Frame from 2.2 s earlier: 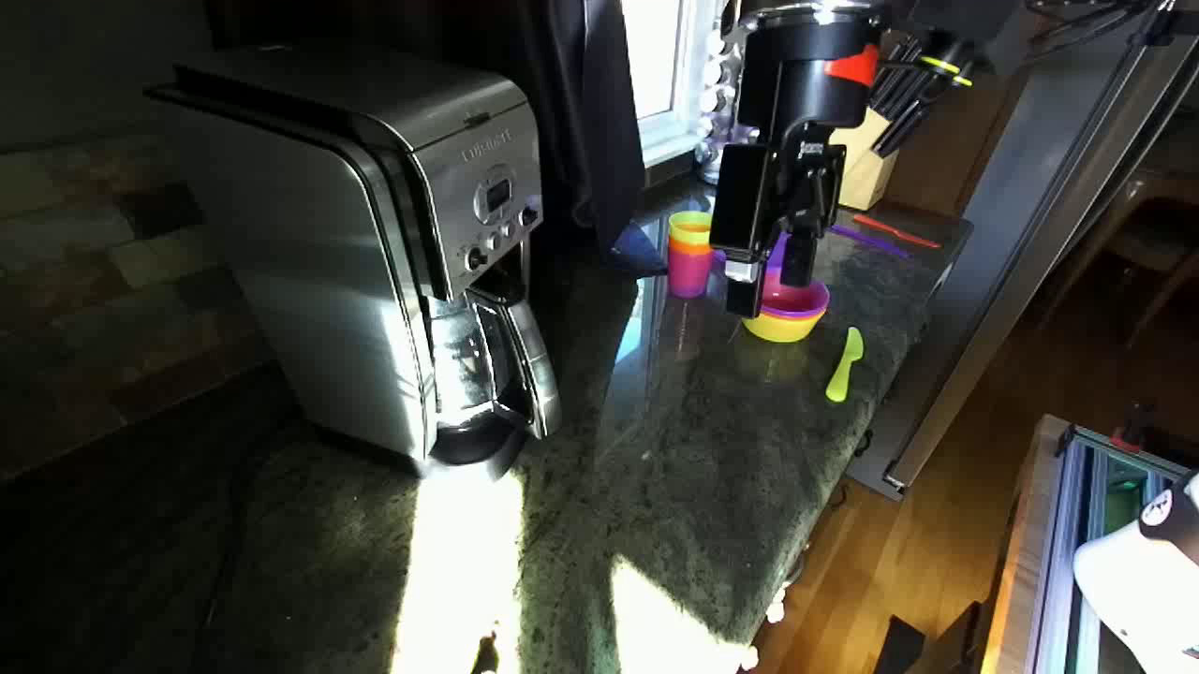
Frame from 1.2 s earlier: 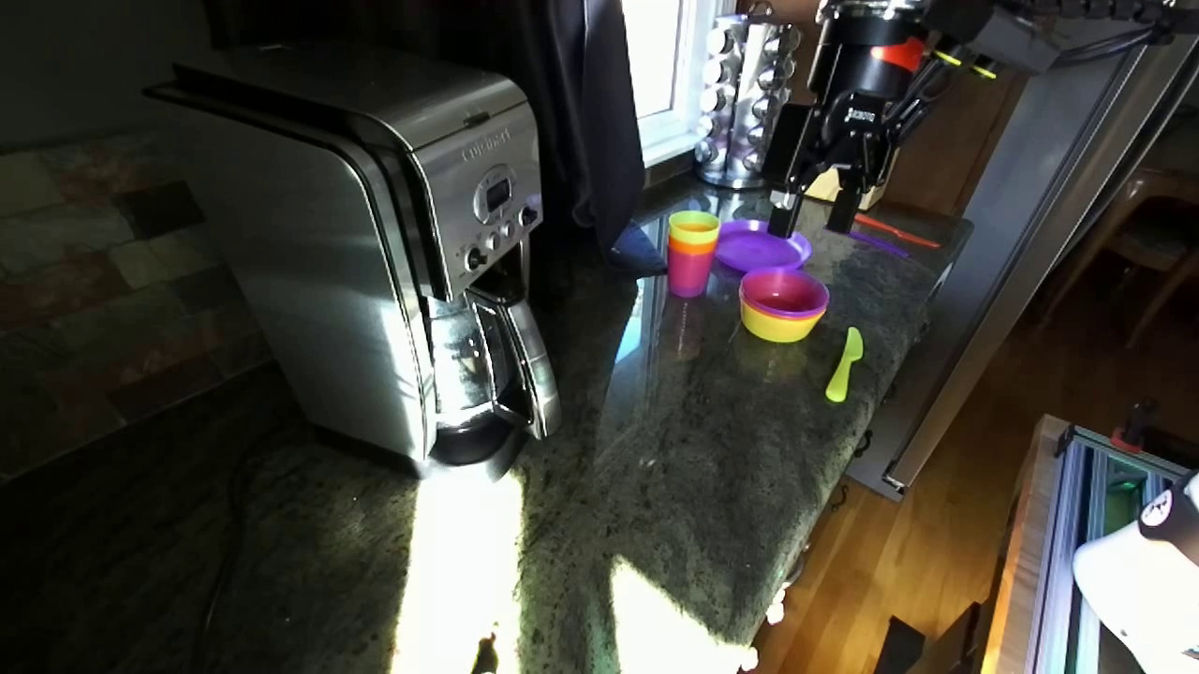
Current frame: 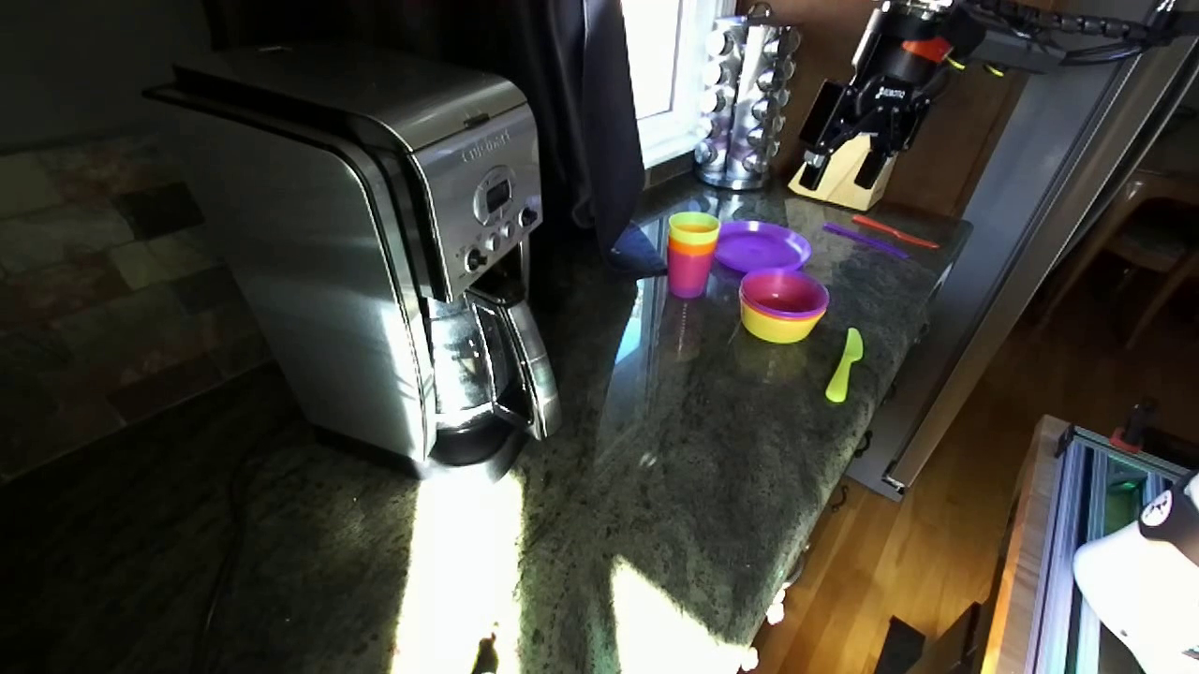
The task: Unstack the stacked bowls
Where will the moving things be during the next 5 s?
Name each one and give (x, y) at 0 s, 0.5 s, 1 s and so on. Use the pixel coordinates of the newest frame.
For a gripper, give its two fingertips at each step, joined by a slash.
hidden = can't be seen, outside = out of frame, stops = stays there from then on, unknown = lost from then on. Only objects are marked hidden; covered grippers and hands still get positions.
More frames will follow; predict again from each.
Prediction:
gripper: (860, 186)/(810, 188) (895, 216)/(857, 227) (897, 235)/(862, 251) (891, 253)/(856, 269) (871, 266)/(835, 279) (845, 282)/(829, 287) (840, 280)/(821, 285) (833, 283)/(819, 288) (823, 286)/(822, 287) (818, 283)/(817, 284) (813, 286)/(811, 286)

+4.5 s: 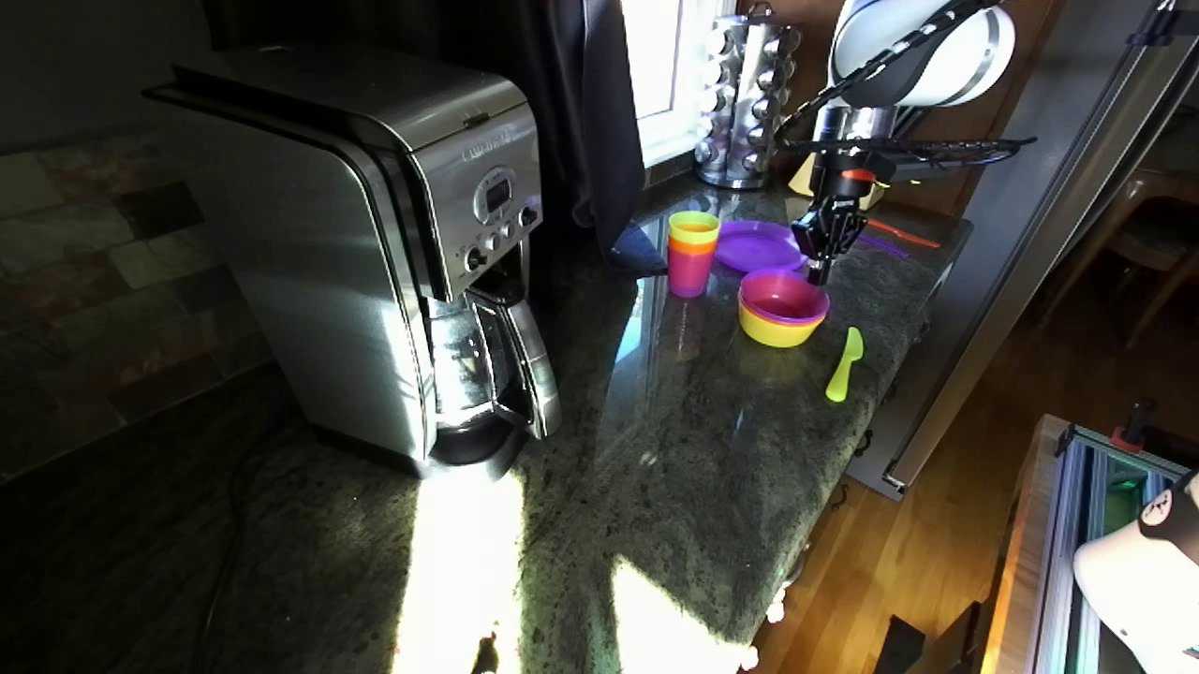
purple bowl: (783, 303) (779, 301) (777, 296) (773, 273) (734, 286) (692, 328) (674, 351) stops
gripper: (818, 283)/(816, 284) (813, 286)/(811, 286) (815, 278)/(814, 278) (816, 250)/(815, 250) (773, 260)/(771, 260) (728, 305)/(727, 306) (711, 327)/(704, 329) (745, 274)/(712, 274) (814, 242)/(776, 238) (842, 259)/(810, 265) (841, 269)/(810, 278)

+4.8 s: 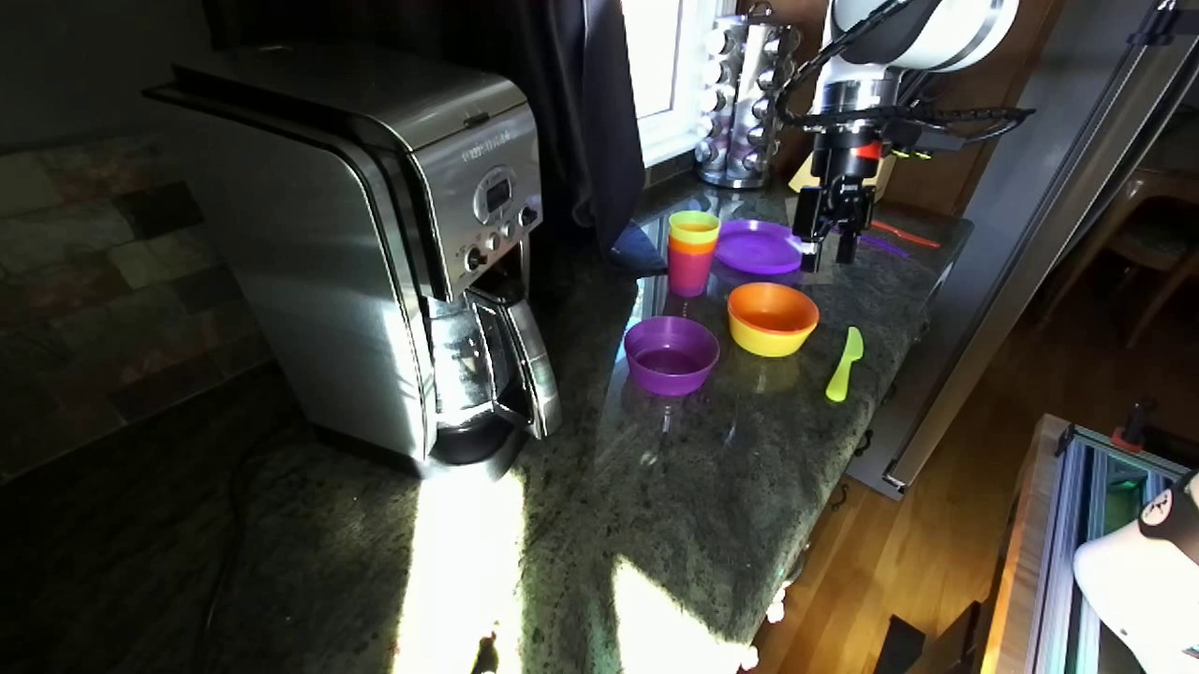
orange bowl: (772, 316) (772, 316) (772, 316) (772, 316) (772, 316) (784, 325) (780, 324) (775, 321) (772, 311) (805, 269) (836, 235)
gripper: (844, 264)/(812, 273) (838, 279)/(807, 289) (832, 296)/(812, 303) (829, 299)/(811, 305) (822, 302)/(811, 306) (813, 304)/(811, 304) (811, 302)/(809, 303) (805, 301)/(804, 301) (803, 291)/(802, 291) (836, 251)/(835, 251) (876, 220)/(875, 220)

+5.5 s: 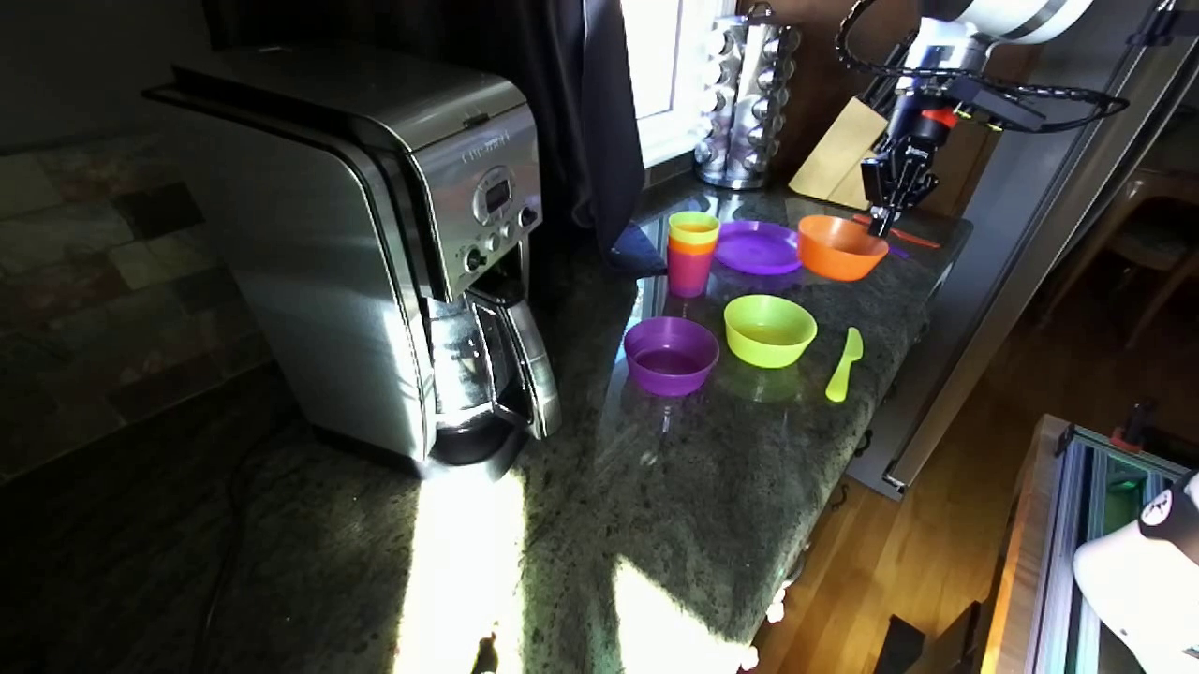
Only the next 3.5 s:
orange bowl: (841, 247) (821, 269) (813, 285) stops
gripper: (879, 237)/(878, 237) (857, 259)/(856, 259) (850, 275)/(848, 274) (853, 280)/(839, 278) (862, 245)/(823, 239) (868, 188)/(822, 180) (878, 172)/(836, 169) (891, 170)/(853, 175)

